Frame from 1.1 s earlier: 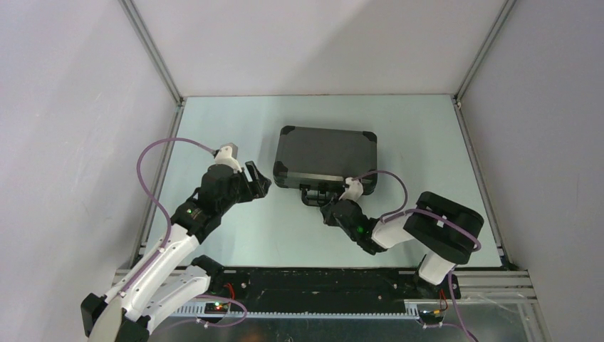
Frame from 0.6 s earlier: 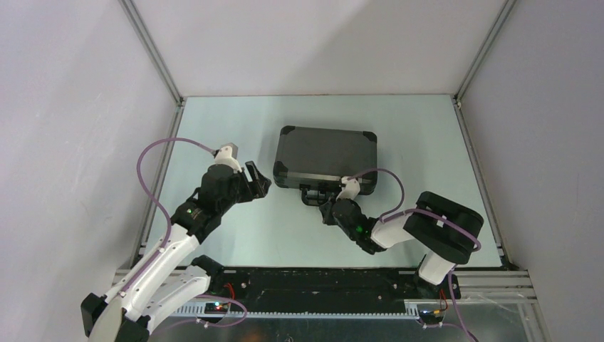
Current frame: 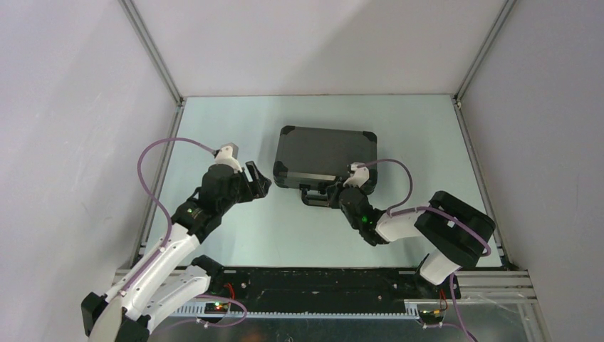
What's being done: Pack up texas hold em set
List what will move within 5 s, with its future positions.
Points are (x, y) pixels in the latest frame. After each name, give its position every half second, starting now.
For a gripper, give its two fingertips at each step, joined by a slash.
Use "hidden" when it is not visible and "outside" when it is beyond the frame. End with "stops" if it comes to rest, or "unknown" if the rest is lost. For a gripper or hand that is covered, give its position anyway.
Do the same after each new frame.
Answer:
robot's left gripper: (251, 184)/(270, 181) (251, 185)/(270, 181) (251, 185)/(269, 181) (268, 195)/(284, 194) (300, 199)/(302, 199) (323, 198)/(323, 198) (323, 198)/(323, 198) (322, 192)/(322, 192) stops
robot's right gripper: (328, 186)/(328, 186) (329, 182)/(329, 182) (335, 175)/(335, 175) (345, 156)/(345, 156) (329, 146)/(329, 146) (329, 155)/(329, 155) stops

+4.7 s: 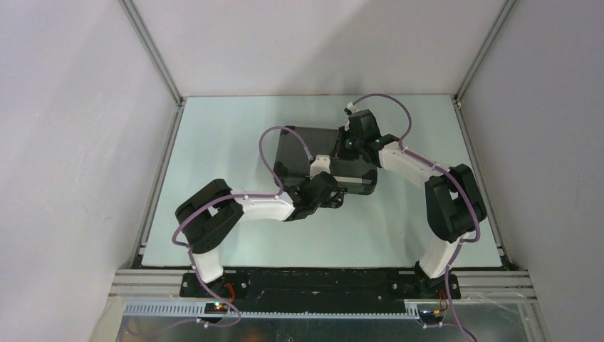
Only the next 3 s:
robot's left gripper: (326, 192)/(326, 192) (326, 194)/(326, 194) (326, 194)/(326, 194) (299, 190)/(299, 190) (264, 178)/(267, 178) (233, 190)/(250, 186) (224, 195)/(252, 188)
robot's right gripper: (332, 155)/(332, 155) (332, 155)/(332, 155) (333, 155)/(333, 155) (333, 155)/(333, 155) (348, 160)/(348, 160) (387, 180)/(390, 182) (395, 189)/(413, 200)

